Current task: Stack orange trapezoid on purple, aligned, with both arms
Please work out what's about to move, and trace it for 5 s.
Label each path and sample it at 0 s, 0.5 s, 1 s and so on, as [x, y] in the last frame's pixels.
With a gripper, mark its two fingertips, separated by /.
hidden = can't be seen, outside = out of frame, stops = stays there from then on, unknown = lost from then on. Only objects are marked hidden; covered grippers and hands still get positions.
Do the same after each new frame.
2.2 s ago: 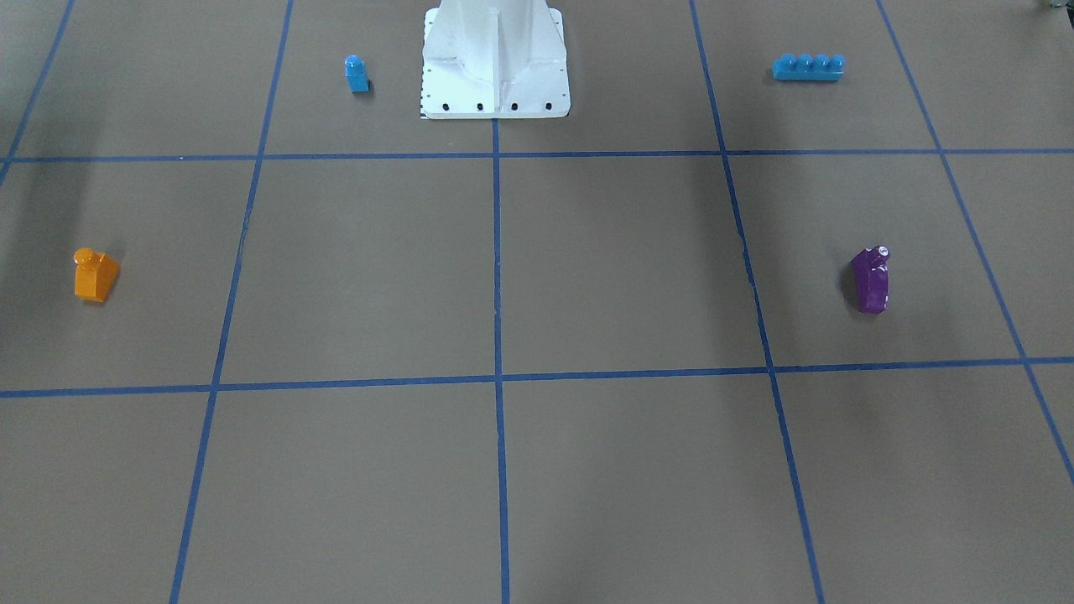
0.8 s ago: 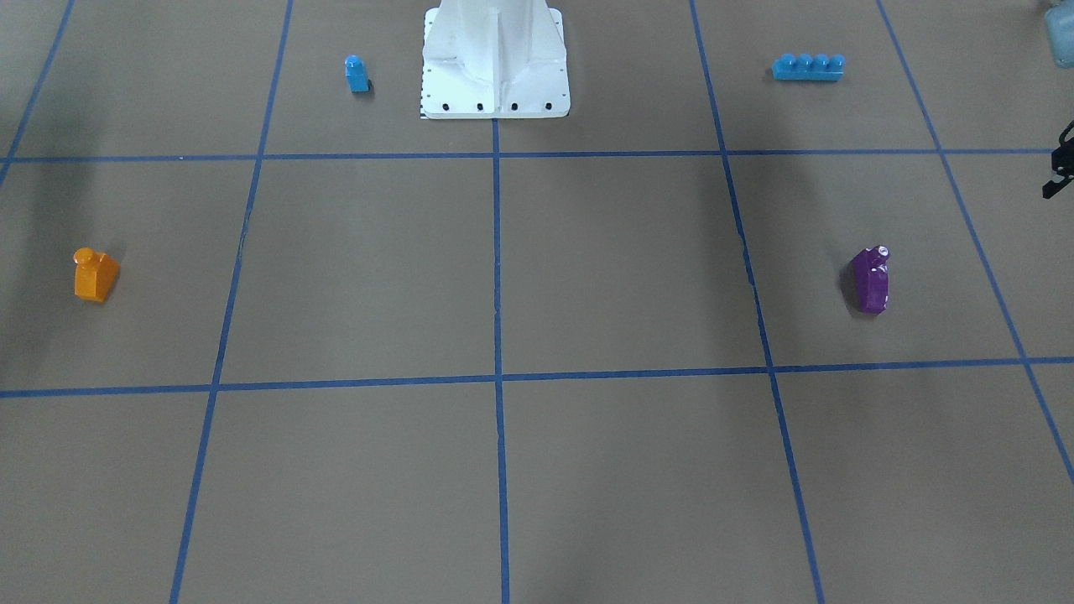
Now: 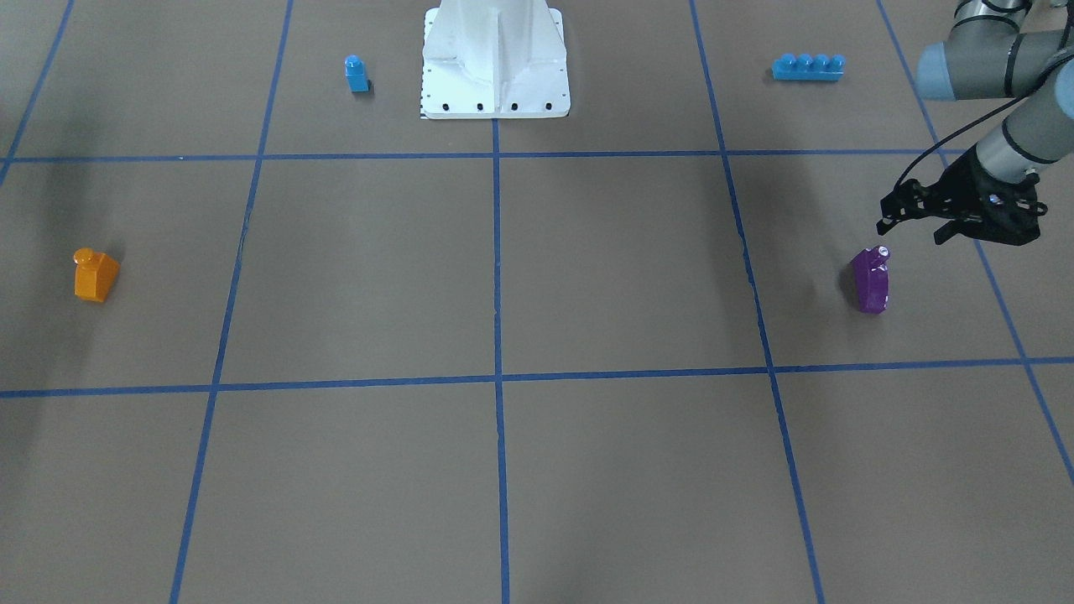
purple trapezoid block: [871, 279] [868, 280] [865, 282] [842, 287] [750, 286] [639, 282] [559, 272] [524, 271] [503, 272] stops
robot's left gripper: [934, 241]/[880, 232] [896, 261]/[843, 254] [880, 270]/[840, 265] [853, 274]/[833, 271] [773, 282]/[754, 278] [652, 271]/[632, 269] [545, 256]/[524, 255] [517, 259]/[496, 258] stops

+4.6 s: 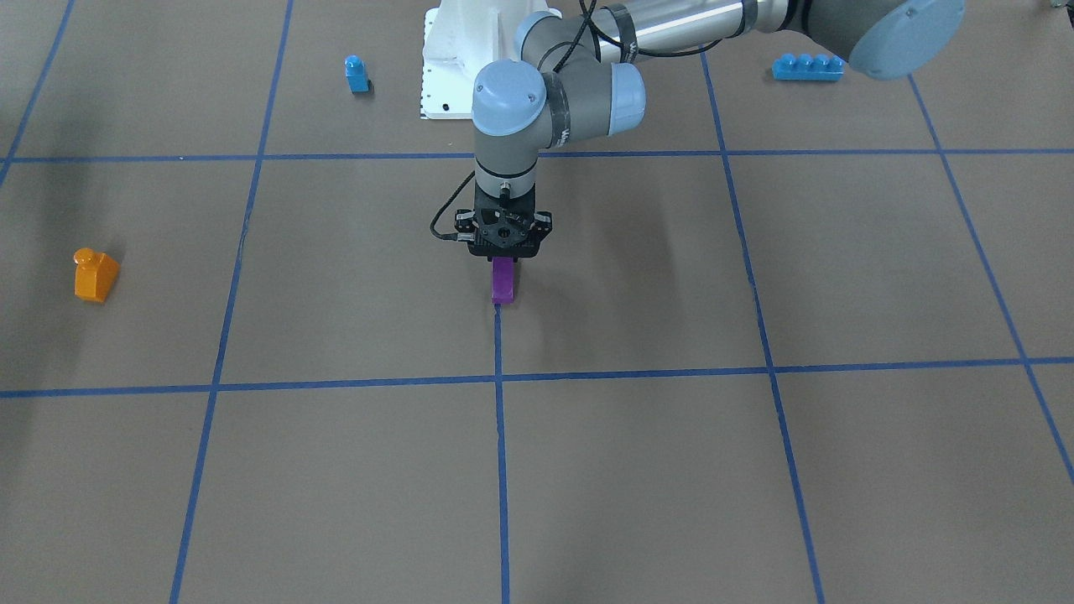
orange trapezoid block: [96, 275] [96, 275] [96, 275] [96, 275] [96, 275] [96, 275] [96, 275] [102, 278] [115, 283] [127, 288] [201, 292]
robot's left gripper: [513, 257]/[492, 256] [510, 256]/[489, 255] [524, 254]/[476, 252] [562, 225]/[503, 219] [720, 175]/[659, 158] [836, 171]/[773, 146] [843, 172]/[780, 147] [838, 172]/[775, 149] [838, 173]/[775, 150] [838, 173]/[775, 150] [854, 172]/[791, 151]
robot's right gripper: outside outside outside outside [40, 231]/outside [94, 257]/[33, 257] [110, 274]/[51, 274] [108, 273]/[62, 273] [104, 275]/[72, 275] [124, 284]/[102, 286] [190, 292]/[167, 295]

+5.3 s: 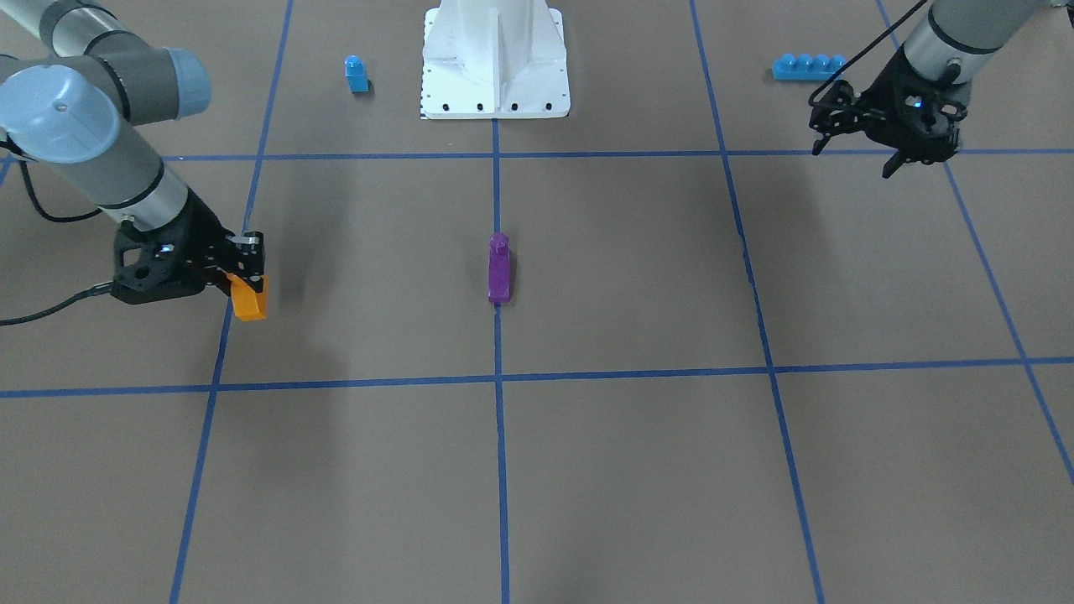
orange trapezoid block: [247, 294] [359, 272] [460, 253] [476, 246] [489, 242] stops
robot's left gripper: [881, 174]/[817, 153] [941, 174]/[875, 151] [940, 174]/[875, 151] [938, 177]/[873, 154] [938, 180]/[874, 157] [938, 182]/[874, 158] [938, 183]/[874, 160] [938, 184]/[874, 162] [938, 185]/[874, 162] [952, 181]/[886, 162] [1059, 179]/[988, 171]
robot's right gripper: [254, 290]/[230, 293] [402, 260]/[379, 261] [482, 250]/[460, 249] [496, 245]/[474, 245] [500, 241]/[479, 241] [501, 246]/[479, 245] [504, 247]/[483, 246] [505, 249]/[484, 248] [504, 250]/[482, 249] [513, 254]/[456, 250] [455, 259]/[385, 255]

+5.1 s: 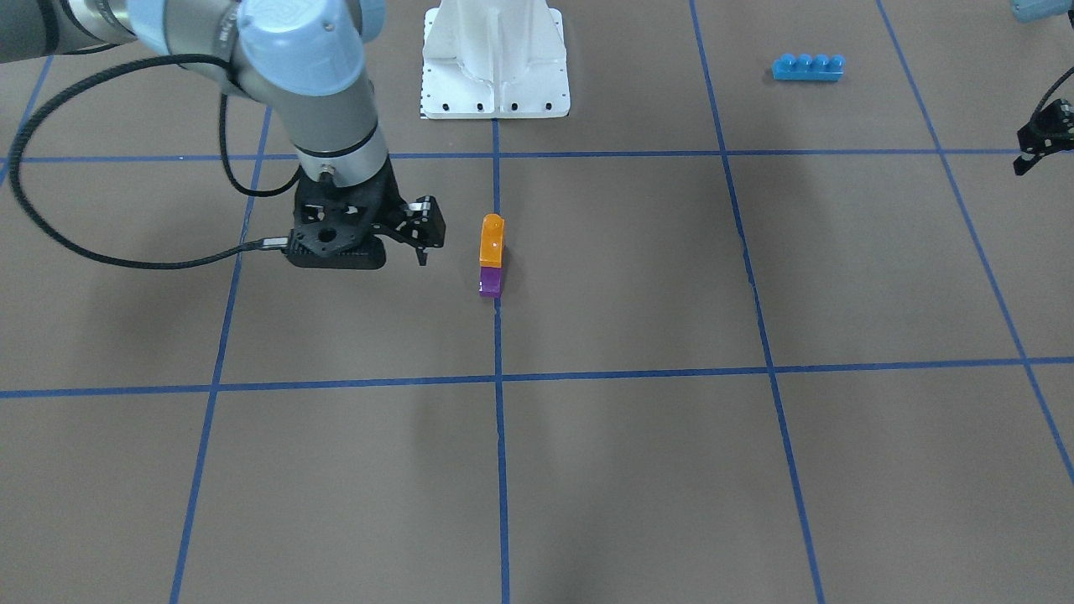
robot's left gripper: outside/[1018, 172] outside/[1066, 154] outside/[1069, 146] outside/[1072, 143] stops
robot's right gripper: [420, 261]/[348, 258] [200, 275]/[116, 282] outside outside outside outside outside outside outside outside outside

